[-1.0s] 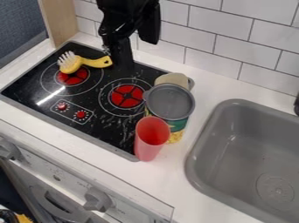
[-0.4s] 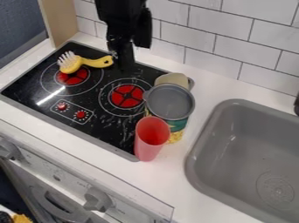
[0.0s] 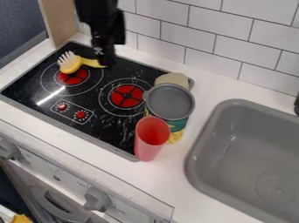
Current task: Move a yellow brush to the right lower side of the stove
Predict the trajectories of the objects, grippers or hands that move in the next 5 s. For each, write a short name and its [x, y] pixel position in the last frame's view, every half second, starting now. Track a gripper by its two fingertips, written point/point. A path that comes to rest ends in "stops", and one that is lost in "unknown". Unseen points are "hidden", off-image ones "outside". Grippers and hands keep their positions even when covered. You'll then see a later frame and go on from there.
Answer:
yellow brush: [83, 62] [83, 62] [83, 59] [83, 60] [85, 51] [92, 54] [97, 83] [97, 119] [95, 120] [94, 123] [91, 132]
black robot gripper: [108, 68]/[112, 50] [79, 71]/[83, 53] [71, 76]/[75, 57] [70, 77]/[73, 62] [68, 68]/[72, 56] [70, 68]/[77, 56] [73, 95]/[84, 81] [74, 130]/[85, 114] [71, 133]/[83, 118] [64, 128]/[88, 101] [57, 120]/[83, 90]

